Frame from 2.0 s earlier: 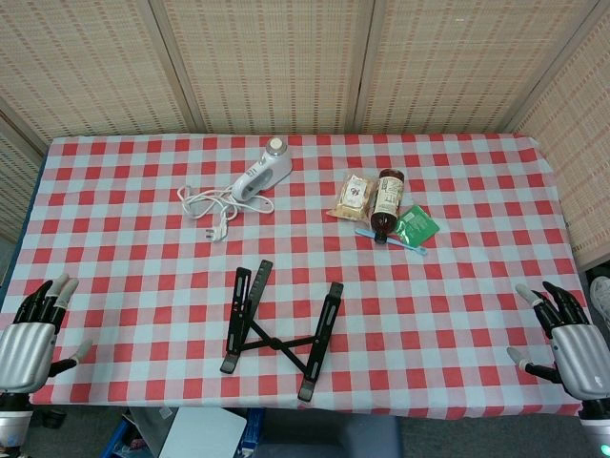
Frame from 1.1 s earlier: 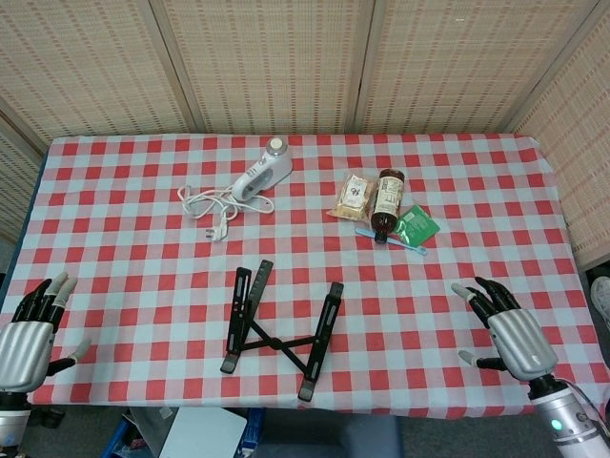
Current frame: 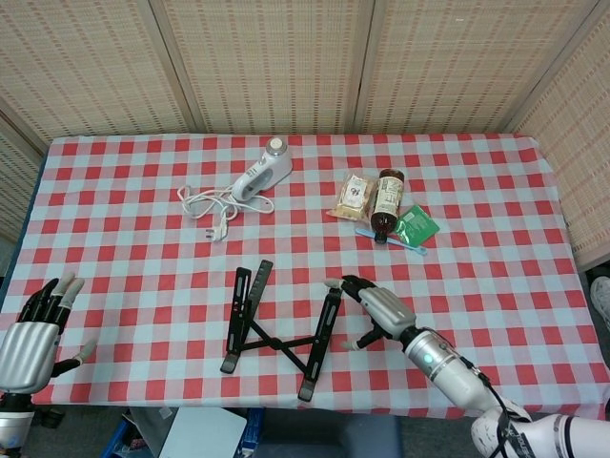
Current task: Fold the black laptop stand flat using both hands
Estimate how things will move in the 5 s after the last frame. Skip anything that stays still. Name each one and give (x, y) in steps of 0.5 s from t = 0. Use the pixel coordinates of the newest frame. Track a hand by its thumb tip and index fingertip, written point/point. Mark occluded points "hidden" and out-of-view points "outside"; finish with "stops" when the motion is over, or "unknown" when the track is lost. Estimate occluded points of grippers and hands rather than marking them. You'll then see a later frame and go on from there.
black folding laptop stand: (279, 328) (265, 320) (256, 314) (256, 314) (256, 316) (254, 320) (252, 326) (251, 332) stops
left robot hand: (95, 341)/(82, 280) (111, 322)/(101, 260) (135, 294)/(135, 241) (156, 263)/(174, 236) (181, 267)/(207, 260) (196, 288)/(224, 291) (186, 321)/(219, 325) (181, 363)/(215, 355) (178, 363)/(213, 355) (182, 362)/(213, 352) (180, 360)/(211, 347)
right robot hand: (343, 344)/(325, 281) (316, 321)/(298, 261) (310, 308)/(292, 249) (316, 309)/(304, 246) (314, 318)/(302, 255) (300, 333)/(284, 270) (308, 357)/(285, 289) (315, 375)/(288, 305) (300, 392)/(272, 324) (301, 399)/(277, 332) (300, 402)/(279, 336)

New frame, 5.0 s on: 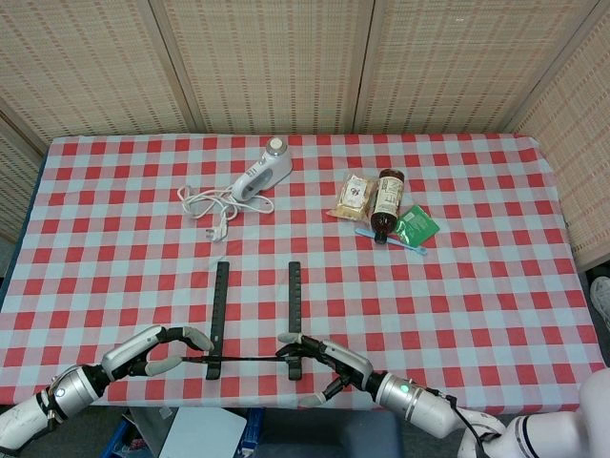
left robot hand: (180, 360)/(212, 348) (181, 369)/(203, 332) (190, 371)/(206, 331) (208, 371)/(219, 343) (209, 369)/(214, 349) (210, 364)/(213, 351) (212, 362)/(215, 352) (212, 362)/(215, 351) (206, 361)/(210, 351) stops
right robot hand: (299, 403)/(278, 338) (307, 386)/(283, 315) (316, 363)/(293, 289) (323, 352)/(303, 276) (328, 350)/(310, 275) (331, 348)/(314, 275) (333, 348)/(316, 275) (334, 352)/(316, 279) (334, 353)/(317, 279) (335, 358)/(316, 294) (328, 370)/(311, 326)

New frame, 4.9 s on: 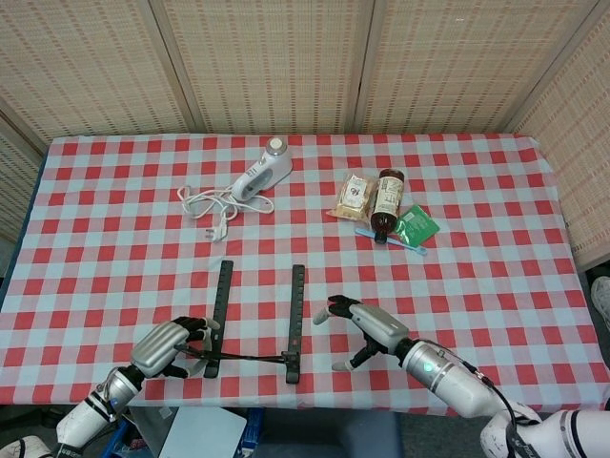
black folding laptop stand: (250, 332) (250, 333) (249, 333) (250, 335) (251, 335) (253, 329) (257, 323) stops
left robot hand: (206, 361)/(209, 350) (205, 361)/(208, 350) (205, 361)/(208, 350) (206, 361)/(209, 350) (203, 361)/(216, 319) (183, 355)/(198, 300) (174, 329)/(191, 278) (190, 306)/(218, 264) (203, 300)/(235, 261) (211, 299)/(244, 262) (215, 299)/(248, 263)
right robot hand: (333, 366)/(315, 322) (310, 385)/(298, 346) (305, 385)/(295, 353) (303, 384)/(296, 361) (296, 378)/(280, 318) (292, 346)/(286, 273) (305, 305)/(306, 229) (312, 335)/(277, 280) (307, 340)/(268, 307) (302, 336)/(266, 316) (302, 338)/(263, 317)

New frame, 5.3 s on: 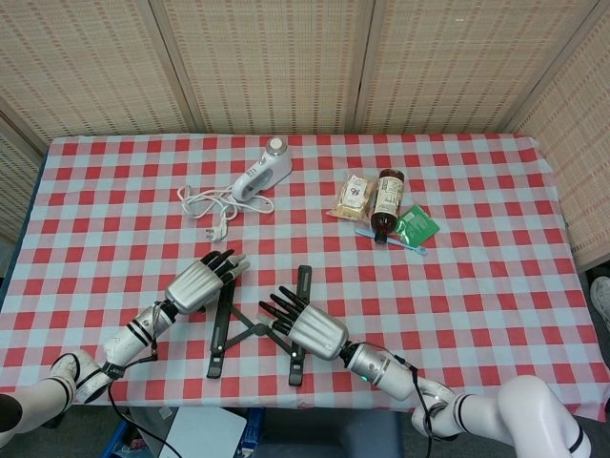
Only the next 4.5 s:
left robot hand: (216, 300)/(250, 264) (219, 308)/(251, 265) (226, 312)/(258, 265) (223, 306)/(251, 258) (203, 297)/(225, 246) (183, 291)/(199, 238) (172, 290)/(186, 236) (169, 290)/(181, 236) (162, 288)/(172, 232) (149, 284)/(155, 226)
right robot hand: (303, 341)/(259, 318) (300, 341)/(252, 314) (291, 339)/(240, 309) (289, 341)/(238, 310) (291, 345)/(239, 324) (290, 347)/(237, 338) (291, 346)/(237, 341) (291, 346)/(243, 341) (290, 333)/(251, 320) (294, 317)/(255, 293)

